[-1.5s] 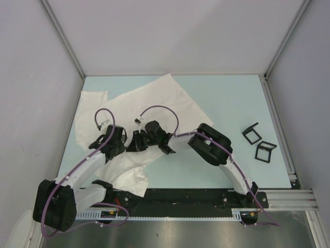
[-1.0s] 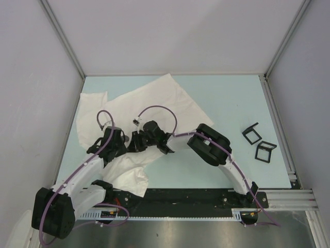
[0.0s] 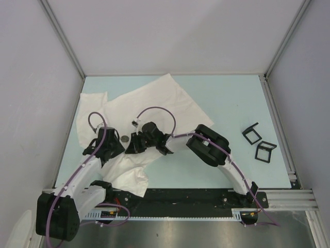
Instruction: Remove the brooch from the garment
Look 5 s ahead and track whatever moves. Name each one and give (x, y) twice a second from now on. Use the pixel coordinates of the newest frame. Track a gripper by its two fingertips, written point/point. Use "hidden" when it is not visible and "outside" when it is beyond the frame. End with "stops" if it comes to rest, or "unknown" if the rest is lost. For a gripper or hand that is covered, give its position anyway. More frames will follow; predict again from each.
robot's right gripper: (126, 152)/(127, 152) (126, 152)/(127, 152) (126, 152)/(127, 152) (126, 152)/(127, 152) (126, 150)/(128, 149) (126, 144)/(128, 144) (124, 148)/(124, 148) stops

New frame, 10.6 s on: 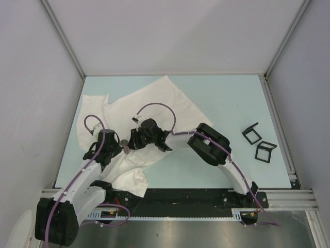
robot's left gripper: (119, 147)/(119, 147) (116, 150)/(121, 146) (115, 156)/(120, 149) (118, 154)/(121, 150) (119, 151)/(119, 151) (121, 152)/(121, 152) (122, 151)/(122, 151) (118, 158)/(120, 154) (117, 154)/(121, 147) (116, 152)/(119, 148) (117, 151)/(118, 149)
robot's right gripper: (127, 147)/(129, 146) (126, 147)/(128, 146) (121, 155)/(123, 154) (127, 153)/(129, 151) (127, 151)/(128, 150) (128, 148)/(129, 147) (126, 144)/(127, 144) (129, 148)/(131, 147) stops

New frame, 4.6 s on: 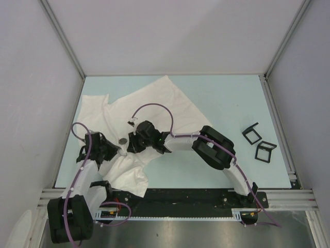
robot's right gripper: (128, 150)/(130, 149) (127, 150)/(129, 149) (124, 149)/(125, 148) (123, 150)/(125, 149) (123, 149)/(125, 148) (123, 149)/(124, 149) (123, 151)/(123, 151) (123, 152)/(123, 152) (131, 148)/(133, 147) stops

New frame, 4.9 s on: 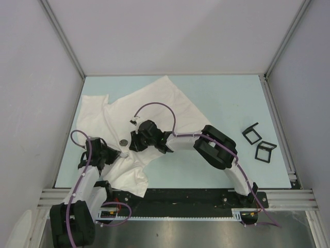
robot's left gripper: (118, 153)/(119, 152) (118, 149)/(118, 149) (118, 149)/(118, 149) (118, 149)/(118, 149) (118, 150)/(118, 150) (119, 150)/(119, 150) (118, 150)/(118, 150) (116, 149)/(116, 149) (117, 148)/(117, 148) (120, 146)/(120, 146) (116, 149)/(119, 144)
robot's right gripper: (130, 148)/(132, 147) (129, 148)/(131, 147) (121, 148)/(123, 147) (124, 151)/(124, 150) (124, 151)/(125, 151) (124, 152)/(124, 151) (123, 152)/(123, 152) (121, 152)/(121, 152) (121, 152)/(121, 151) (121, 155)/(121, 154) (128, 153)/(130, 151)

